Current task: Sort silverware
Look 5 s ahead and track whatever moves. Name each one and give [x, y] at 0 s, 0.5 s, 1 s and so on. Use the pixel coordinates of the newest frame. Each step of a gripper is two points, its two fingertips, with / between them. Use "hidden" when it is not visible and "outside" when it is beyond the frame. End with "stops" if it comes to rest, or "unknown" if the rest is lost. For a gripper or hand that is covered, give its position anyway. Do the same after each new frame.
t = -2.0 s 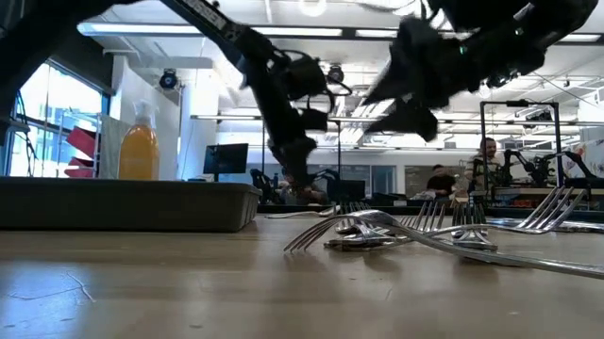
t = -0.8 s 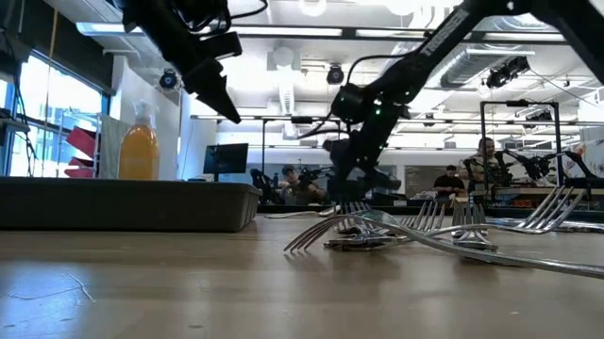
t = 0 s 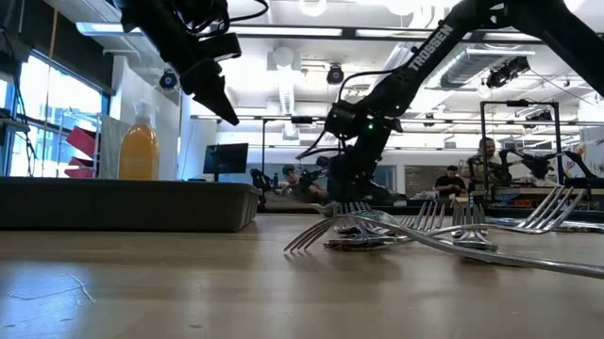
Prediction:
silver spoon: [304, 203] [323, 202] [330, 209] [332, 215] [332, 215] [335, 212] [338, 206] [335, 189] [332, 176] [329, 162] [312, 148]
robot's left gripper: [238, 122]/[238, 122] [237, 122]/[238, 123] [236, 123]/[237, 123] [237, 123]/[237, 123] [236, 124]/[236, 124] [232, 131]/[232, 132] [233, 131]/[233, 132] [260, 108]/[257, 111] [311, 129]/[307, 143] [315, 145]/[312, 152] [310, 148]/[310, 149]
robot's right gripper: [341, 217]/[340, 217] [362, 205]/[361, 205] [378, 201]/[377, 202] [382, 199]/[378, 203] [381, 210]/[364, 206] [380, 220]/[367, 217] [377, 216]/[377, 216] [369, 169]/[369, 169] [358, 144]/[358, 144] [353, 144]/[353, 144] [349, 140]/[348, 143]

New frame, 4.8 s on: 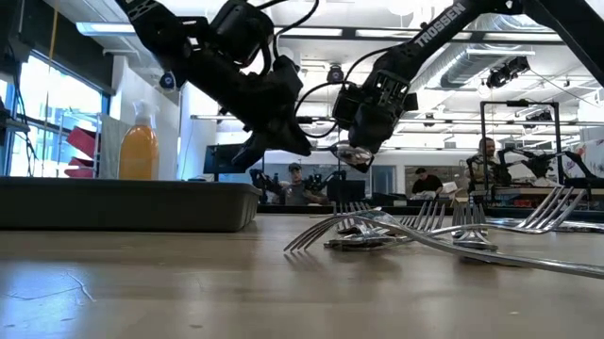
silver spoon: [327, 153] [283, 140] [194, 159] [164, 173] hidden hidden hidden hidden hidden hidden hidden
silver spoon: [361, 213] [361, 213] [361, 213] [361, 213] [361, 213] [361, 213] [361, 213] [349, 193] [335, 170] [323, 149] [322, 147]
robot's left gripper: [313, 148]/[312, 148] [279, 140]/[279, 140] [178, 166]/[178, 166] [172, 174]/[172, 174] [161, 197]/[160, 196] [193, 145]/[193, 146] [215, 114]/[215, 112] [216, 121]/[215, 120] [221, 117]/[221, 116] [276, 97]/[275, 102] [298, 118]/[297, 136]
robot's right gripper: [352, 144]/[352, 144] [353, 125]/[349, 146] [341, 129]/[336, 148] [341, 128]/[335, 148] [341, 131]/[335, 151] [344, 178]/[341, 186] [355, 207]/[350, 204] [359, 219]/[357, 217] [357, 216]/[357, 216] [327, 147]/[327, 147] [324, 143]/[324, 143]

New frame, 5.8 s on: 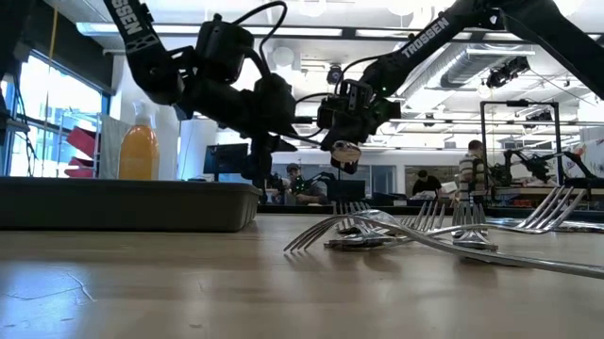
silver spoon: [320, 145] [318, 150] [316, 154] [283, 212] [287, 216] [287, 216] [287, 216] [286, 216] [287, 157] [181, 135] [159, 170]
robot's left gripper: [298, 136]/[297, 146] [298, 141]/[298, 141] [296, 146]/[296, 146] [272, 133]/[272, 133] [280, 147]/[281, 147] [287, 195]/[295, 195] [290, 204]/[300, 204] [289, 216]/[297, 217] [311, 174]/[311, 174] [201, 144]/[201, 144] [176, 178]/[176, 178]
robot's right gripper: [323, 145]/[323, 145] [322, 146]/[322, 147] [323, 139]/[322, 158] [330, 138]/[331, 150] [332, 149]/[329, 155] [351, 93]/[355, 98] [358, 60]/[361, 65] [354, 45]/[358, 51] [371, 38]/[376, 39] [383, 45]/[390, 44] [382, 36]/[389, 36]

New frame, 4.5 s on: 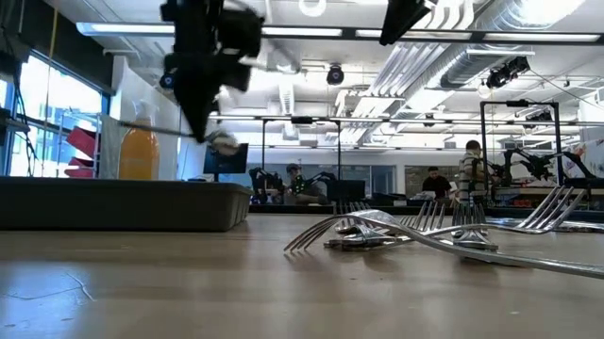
silver spoon: [181, 135] [159, 170] hidden hidden hidden hidden hidden hidden hidden hidden hidden
robot's left gripper: [201, 144]/[201, 144] [176, 178]/[176, 178] [177, 205]/[176, 204] [185, 162]/[183, 162] [194, 113]/[194, 108] [202, 184]/[202, 182] [86, 229]/[80, 229] [152, 159]/[150, 158] [265, 75]/[266, 66] [331, 145]/[340, 136] [338, 194]/[361, 181]
robot's right gripper: [383, 45]/[390, 44] [382, 36]/[389, 36] [379, 33]/[386, 34] [375, 33]/[382, 34] [390, 106]/[390, 103] [332, 65]/[335, 77] [324, 58]/[329, 74] [332, 56]/[336, 70] [365, 81]/[362, 87] [391, 64]/[394, 70] [399, 62]/[402, 68]

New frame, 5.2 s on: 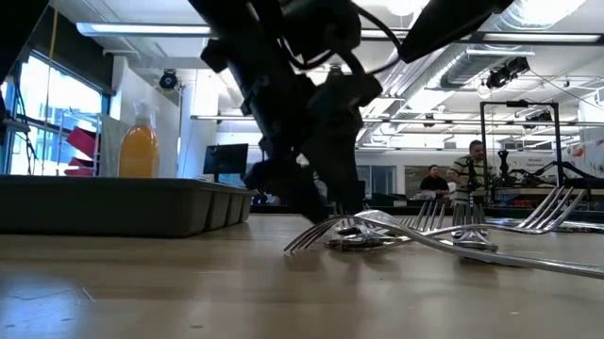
silver fork: [349, 229] [347, 228] [310, 214] [305, 226] [296, 229] [344, 207] [349, 209] [339, 217] [328, 226] [326, 222] [325, 220]
silver fork: [466, 226] [466, 226] [468, 226] [468, 226] [468, 226] [476, 225] [508, 236] [544, 249] [580, 263] stops
silver fork: [473, 235] [473, 235] [473, 235] [473, 235] [473, 235] [477, 235] [495, 237] [517, 238] [538, 240] stops
robot's left gripper: [331, 227]/[358, 214] [339, 226]/[365, 218] [314, 230]/[333, 234] [288, 214]/[302, 219] [302, 225]/[318, 230] [326, 223]/[327, 223] [329, 145]/[329, 145] [313, 165]/[314, 165] [306, 208]/[323, 205] [344, 192]/[360, 191] [285, 221]/[304, 223]
robot's right gripper: [400, 55]/[404, 60] [400, 55]/[404, 59] [400, 55]/[404, 59] [403, 65]/[407, 68] [406, 76]/[411, 79] [406, 76]/[411, 79] [413, 64]/[417, 66] stops

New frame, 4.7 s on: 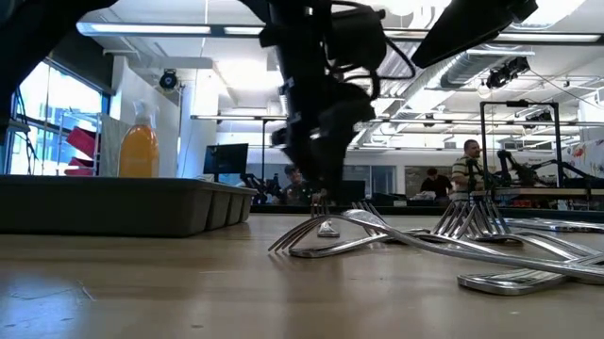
silver fork: [325, 220] [325, 220] [332, 222] [325, 221] [296, 206] [240, 170] [184, 135] hidden hidden hidden hidden
robot's left gripper: [319, 191]/[335, 191] [284, 231]/[305, 233] [306, 217]/[331, 214] [312, 223]/[339, 221] [316, 228]/[320, 229] [358, 148]/[358, 148] [194, 144]/[194, 144] [136, 188]/[136, 188] [134, 209]/[130, 209] [180, 162]/[177, 160] [296, 74]/[291, 50]
robot's right gripper: [414, 62]/[419, 65] [413, 62]/[419, 65] [413, 61]/[418, 65] [413, 61]/[418, 64] [412, 61]/[418, 64] [413, 61]/[418, 64] [412, 60]/[418, 64] [409, 58]/[415, 63] [401, 66]/[409, 70] stops

